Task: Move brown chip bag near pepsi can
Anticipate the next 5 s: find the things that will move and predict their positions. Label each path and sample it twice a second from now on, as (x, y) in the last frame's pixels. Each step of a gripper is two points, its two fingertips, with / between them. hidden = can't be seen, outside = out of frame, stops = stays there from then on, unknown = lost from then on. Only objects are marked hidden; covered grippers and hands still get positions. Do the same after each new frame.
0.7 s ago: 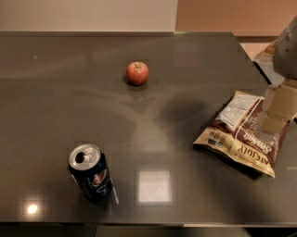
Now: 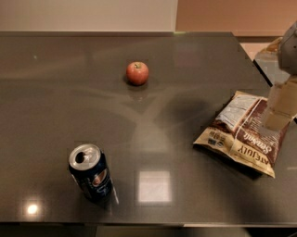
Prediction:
brown chip bag: (248, 131) (248, 131) (248, 131) (248, 131) (248, 131) (248, 131) (248, 131) (248, 130) (254, 127) (259, 122) (250, 118)
robot gripper: (255, 57)/(265, 134) (252, 59)/(273, 136) (247, 67)/(281, 137) (242, 77)/(288, 139) (238, 85)/(291, 142) (234, 92)/(292, 144) (233, 99)/(288, 147) (235, 105)/(280, 145) (243, 110)/(270, 133) (251, 110)/(263, 119) (240, 105)/(252, 115)

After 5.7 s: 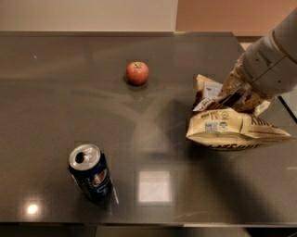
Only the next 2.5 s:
brown chip bag: (231, 116) (209, 126) (183, 137) (169, 145) (161, 153) (158, 157)
robot gripper: (220, 102)/(232, 112) (198, 111)/(209, 122) (176, 120)/(187, 132) (163, 127)/(175, 139) (156, 133)/(168, 145) (154, 136)/(165, 149)

